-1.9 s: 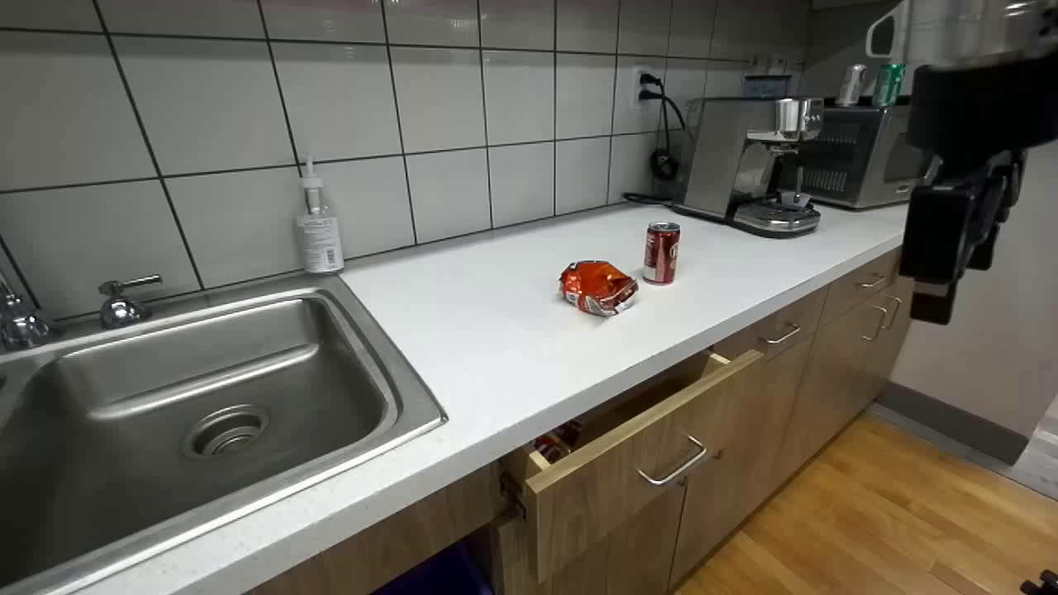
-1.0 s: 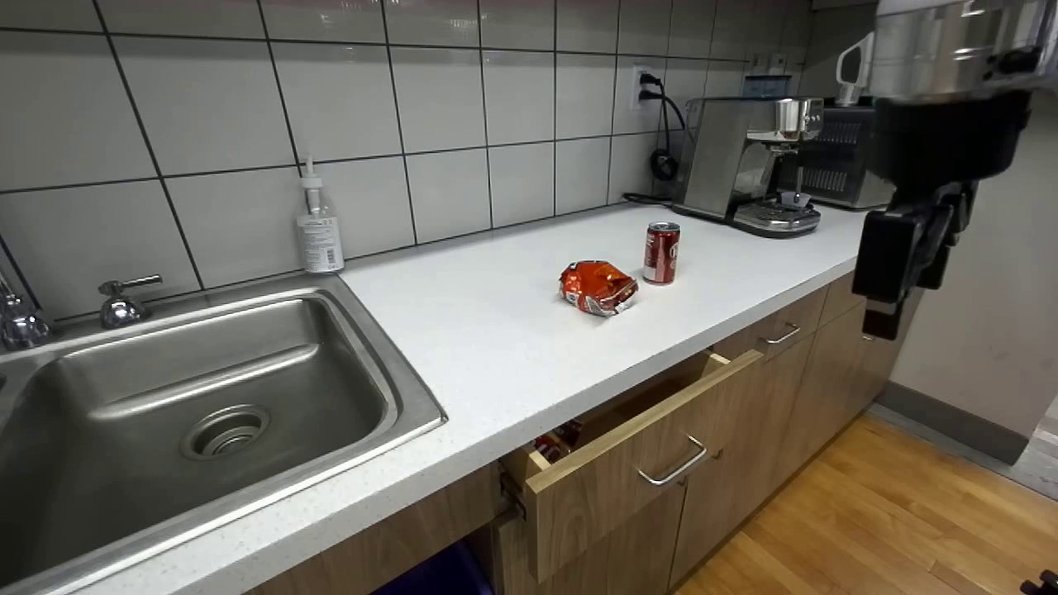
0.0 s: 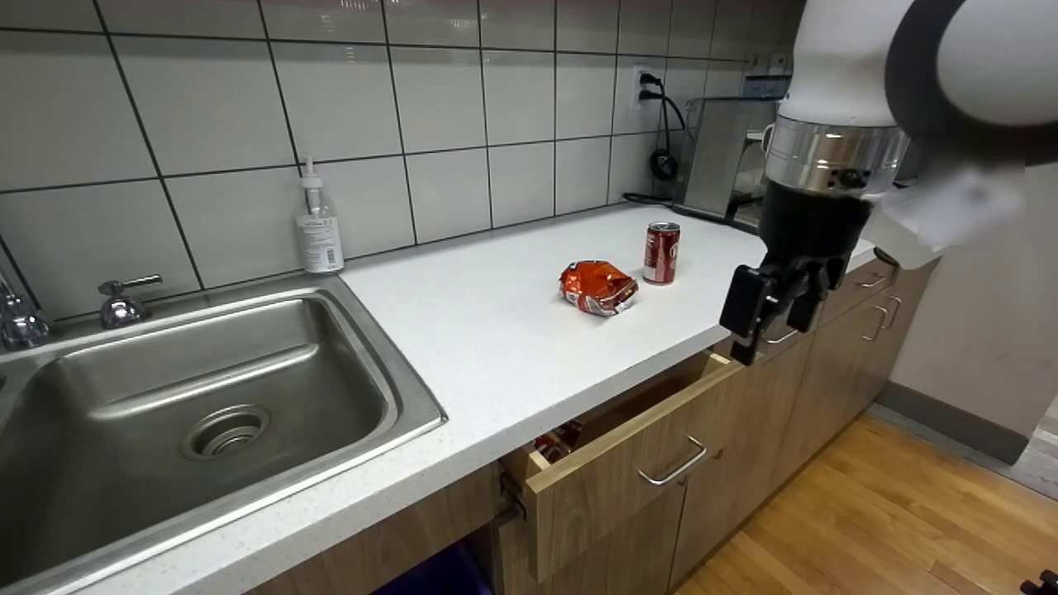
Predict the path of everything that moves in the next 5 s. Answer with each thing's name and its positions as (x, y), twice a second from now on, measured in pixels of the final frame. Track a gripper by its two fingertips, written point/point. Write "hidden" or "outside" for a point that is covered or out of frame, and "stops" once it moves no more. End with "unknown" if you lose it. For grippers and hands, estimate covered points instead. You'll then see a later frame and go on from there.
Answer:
gripper: (793, 327)/(745, 359) (762, 331)/(715, 359) (736, 342)/(691, 370) (732, 350)/(688, 378) (732, 350)/(688, 378) (719, 355)/(678, 384) (705, 366)/(667, 398) (696, 365)/(658, 396) (691, 370)/(655, 404) (684, 363)/(647, 396) (685, 368)/(647, 400)

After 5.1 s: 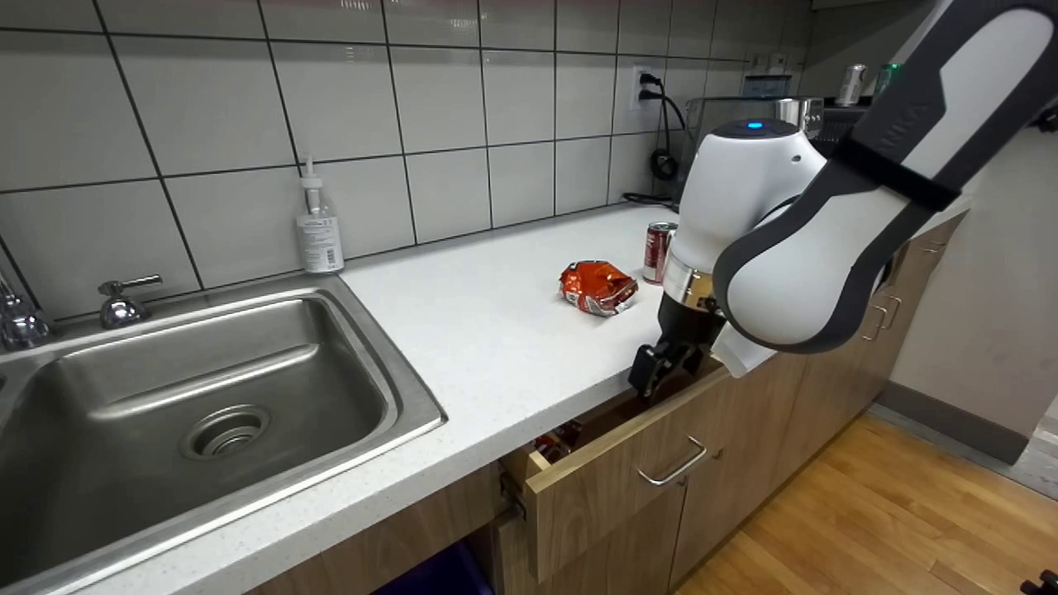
gripper: (686, 370)/(647, 401) (687, 377)/(646, 406) (687, 379)/(645, 407) (687, 378)/(644, 405) (686, 375)/(644, 402) (684, 381)/(642, 408) (681, 382)/(639, 410) (677, 384)/(636, 412) (674, 387)/(635, 414) (679, 394)/(639, 422) (683, 404)/(643, 433)

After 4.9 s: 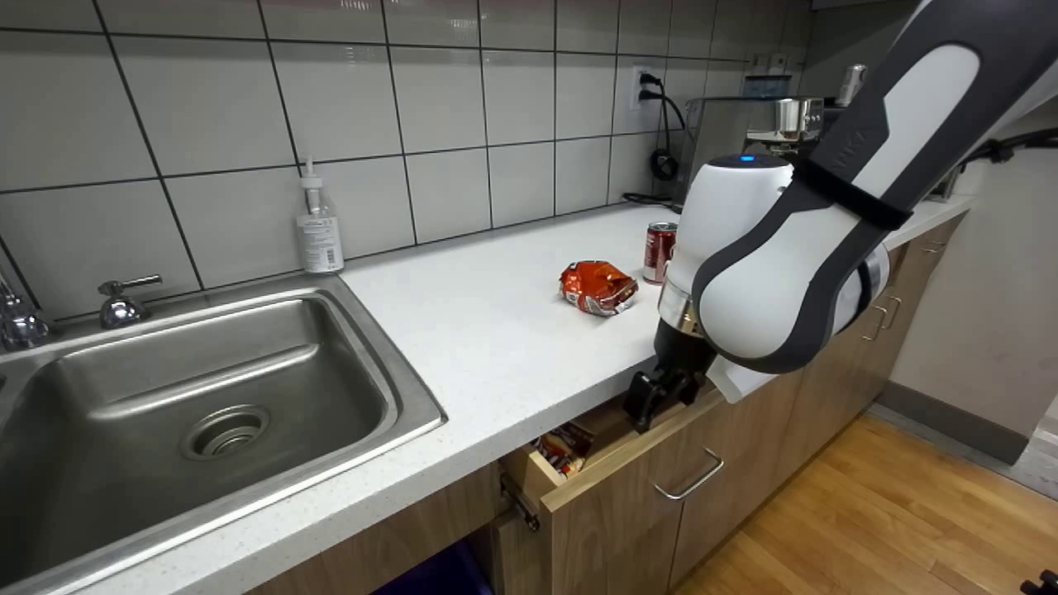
wooden drawer: (628, 450) (637, 457) (648, 464) (662, 474) (676, 483) (691, 494) (698, 499) stops
gripper: (682, 403)/(642, 432) (693, 411)/(653, 441) (707, 421)/(667, 453) (721, 439)/(681, 474) (739, 460)/(699, 498) (752, 484)/(711, 526) (763, 493)/(722, 537) (762, 481)/(720, 523) (759, 438)/(715, 474) (763, 383)/(716, 411) (760, 328)/(712, 349)

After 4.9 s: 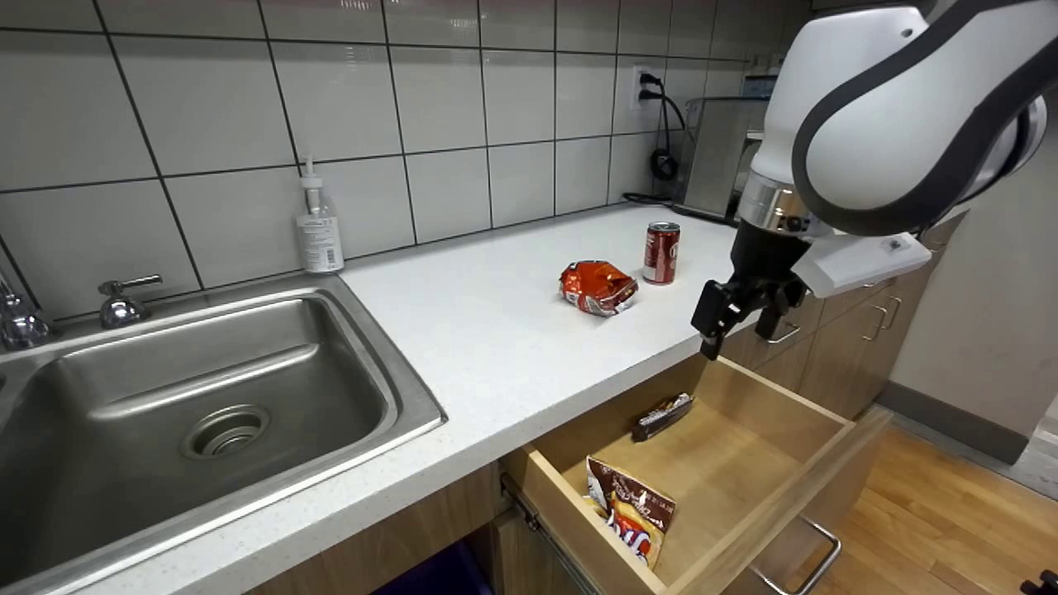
gripper: (760, 336)/(711, 357) (764, 288)/(715, 305) (762, 259)/(714, 273) (757, 233)/(709, 245) (738, 226)/(692, 238) (717, 221)/(674, 234) (699, 214)/(657, 228) (685, 216)/(644, 229) (679, 224)/(639, 238) (679, 236)/(641, 250) (673, 242)/(646, 252)

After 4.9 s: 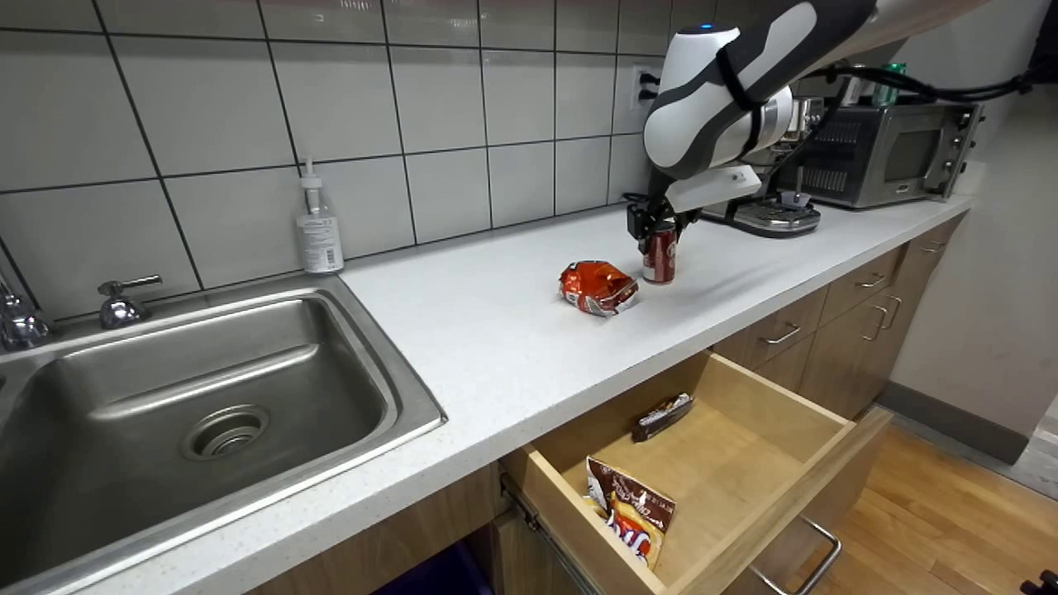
red soda can: (660, 253) (662, 253) (673, 250) (688, 262) (702, 278) (706, 309) (698, 337) (697, 364) (698, 392) (699, 419) (694, 436)
gripper: (673, 242)/(646, 252) (674, 242)/(647, 252) (685, 240)/(659, 251) (701, 244)/(675, 257) (711, 261)/(685, 278) (713, 289)/(689, 311) (704, 313)/(682, 336) (697, 345)/(675, 370) (705, 373)/(682, 399) (704, 395)/(680, 422) (700, 412)/(675, 439)

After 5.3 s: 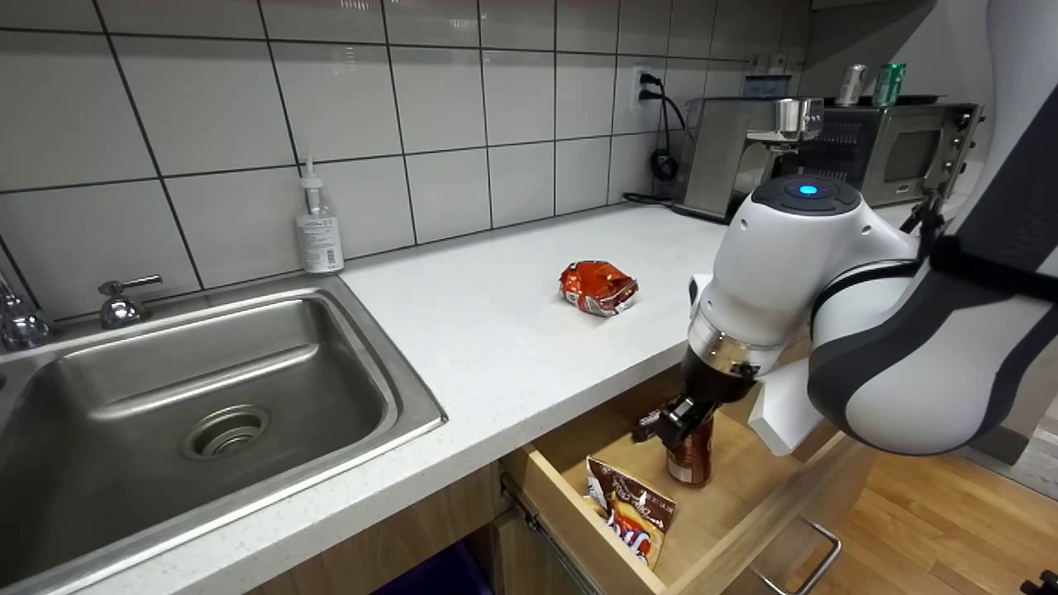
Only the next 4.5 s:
gripper: (696, 420)/(671, 446) (695, 426)/(671, 452) (703, 416)/(666, 455) (711, 407)/(672, 444) (720, 402)/(679, 440) (762, 416)/(720, 456) (765, 417)/(723, 457) (769, 435)/(722, 474) (779, 448)/(725, 480) (789, 447)/(733, 475)

